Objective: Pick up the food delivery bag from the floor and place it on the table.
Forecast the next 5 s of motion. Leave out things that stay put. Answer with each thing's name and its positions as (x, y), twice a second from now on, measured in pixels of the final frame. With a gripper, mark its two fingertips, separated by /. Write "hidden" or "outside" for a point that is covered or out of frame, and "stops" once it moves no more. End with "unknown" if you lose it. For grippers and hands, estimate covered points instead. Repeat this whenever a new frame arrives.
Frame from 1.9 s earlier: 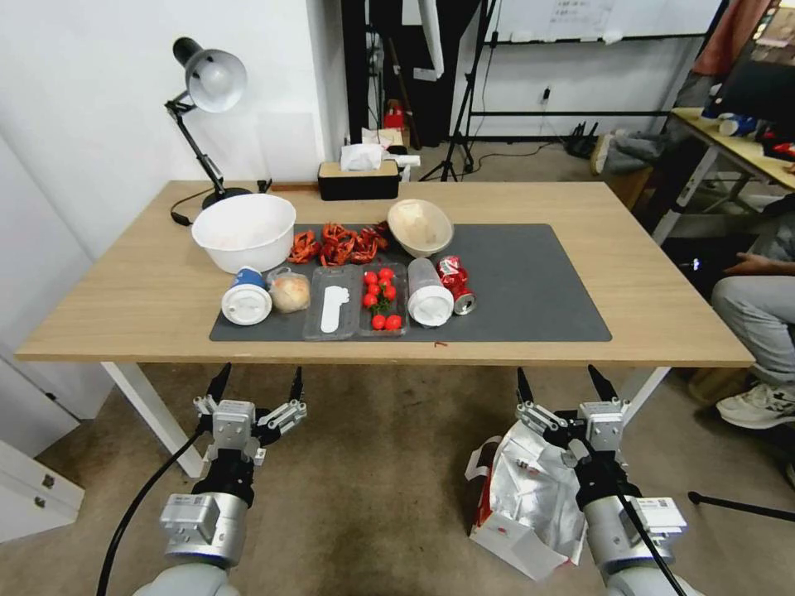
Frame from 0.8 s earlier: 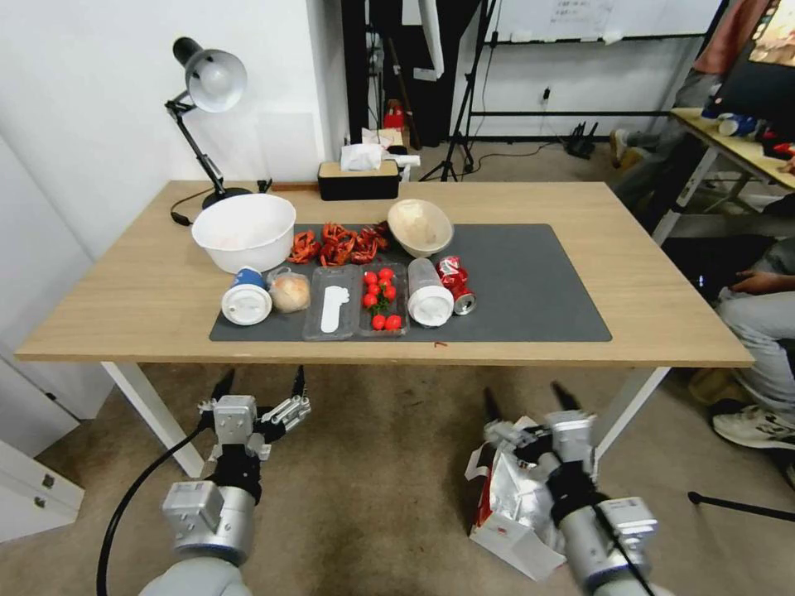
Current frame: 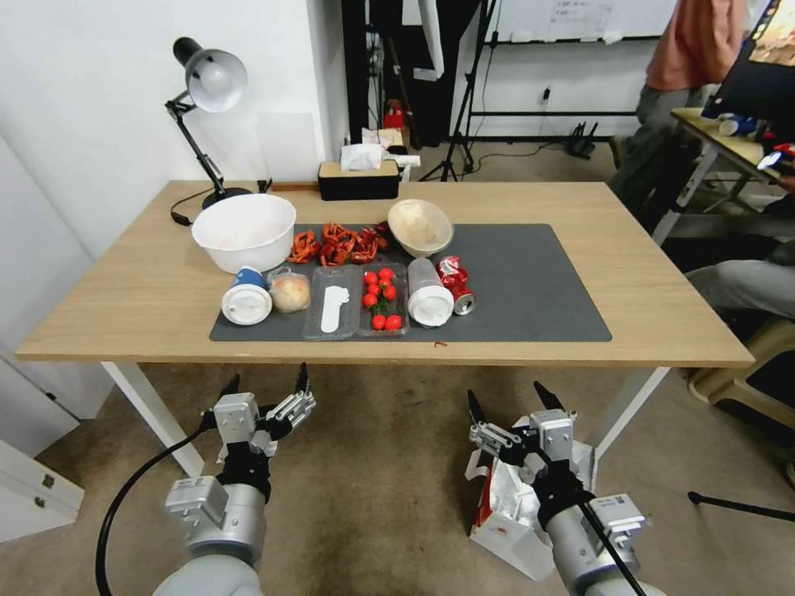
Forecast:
white and red delivery bag: (532, 499) (532, 499) (532, 499) (533, 497) (536, 494) (539, 491) (542, 488) (544, 485) (547, 482) (549, 480) (553, 477)
robot's right gripper: (535, 384)/(471, 392) (544, 381)/(479, 387) (552, 379)/(485, 385) (551, 380)/(485, 385) (550, 380)/(484, 386) (555, 379)/(489, 384) stops

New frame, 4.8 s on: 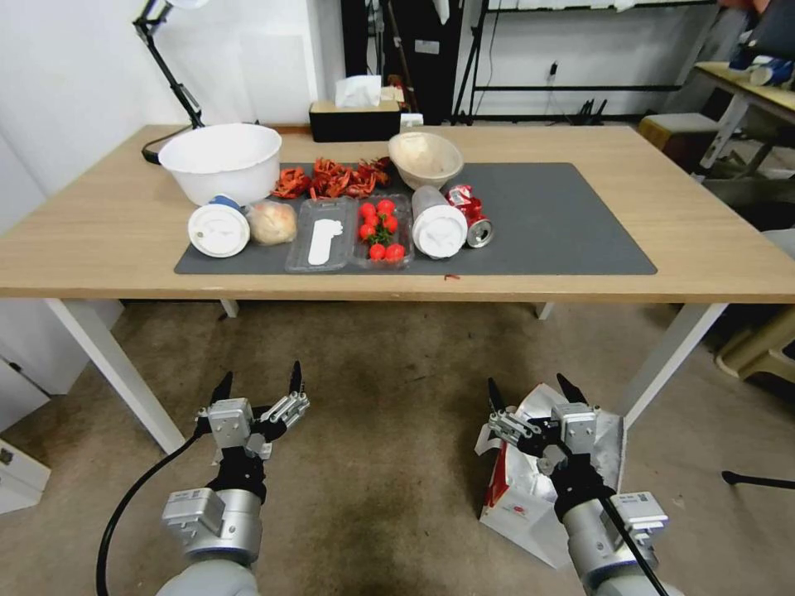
white and red delivery bag: (551, 478) (555, 475) (558, 471) (562, 467) (565, 463) (568, 460) (572, 455) (576, 451) (580, 446) (584, 441) (585, 439)

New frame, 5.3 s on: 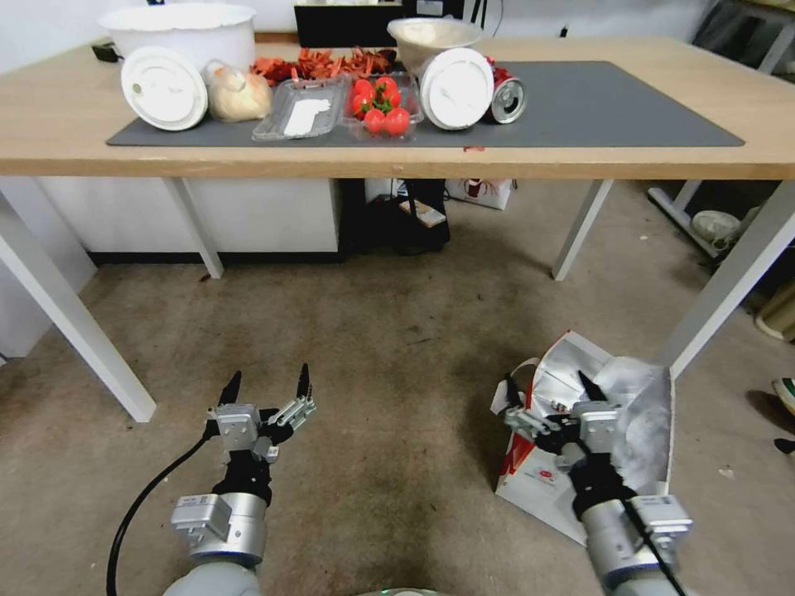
white and red delivery bag: (585, 441) (585, 441) (585, 441) (585, 441) (585, 441) (587, 441) (589, 440) (580, 437) (570, 434) (554, 433) (531, 434)
robot's right gripper: (574, 373)/(505, 376) (726, 395)/(641, 382) (750, 430)/(668, 416) (710, 447)/(637, 436) (698, 458)/(627, 449) (688, 462)/(619, 454) (678, 459)/(623, 452) (659, 456)/(640, 453) (646, 448)/(645, 448) (611, 400)/(611, 400) (572, 345)/(572, 345)

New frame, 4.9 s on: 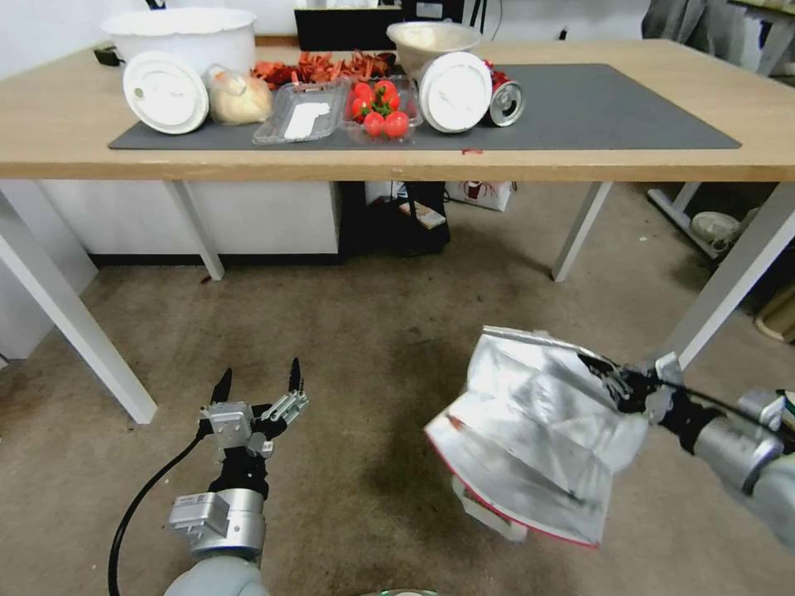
white and red delivery bag: (539, 433) (501, 435) (523, 472) (523, 483) (523, 487) (518, 494) (515, 499) stops
robot's right gripper: (582, 356)/(582, 356) (542, 342)/(542, 343) (536, 367)/(536, 367) (537, 362)/(537, 362) (537, 362)/(537, 362) (532, 372)/(532, 372) (527, 379)/(527, 379) (525, 382)/(525, 382) stops

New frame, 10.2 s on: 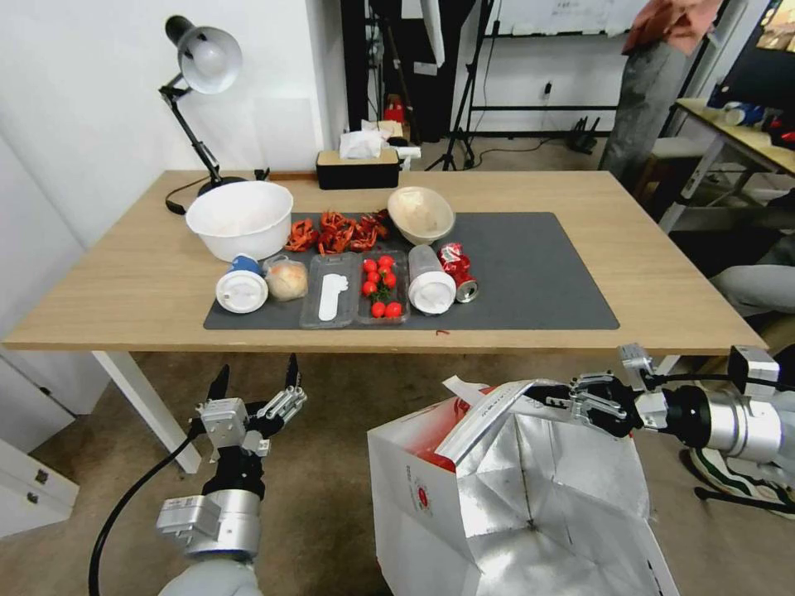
white and red delivery bag: (514, 507) (514, 506) (514, 506) (514, 508) (523, 502) (542, 481) (551, 429) (555, 338) (559, 247) (576, 188) (611, 176)
robot's left gripper: (231, 365)/(295, 354) (229, 367)/(292, 355) (228, 365)/(292, 353) (225, 364)/(289, 352) (223, 362)/(288, 350) (211, 361)/(278, 347) (197, 362)/(266, 345) (198, 361)/(267, 344) (209, 363)/(276, 348) (217, 362)/(284, 349) (216, 361)/(282, 348)
robot's right gripper: (523, 391)/(523, 391) (523, 389)/(523, 390) (523, 389)/(523, 390) (522, 392)/(522, 392) (530, 387)/(530, 387) (550, 352)/(550, 352) (566, 300)/(566, 300) (596, 209)/(596, 209) (635, 102)/(635, 102) (703, 74)/(703, 74) (730, 95)/(730, 94)

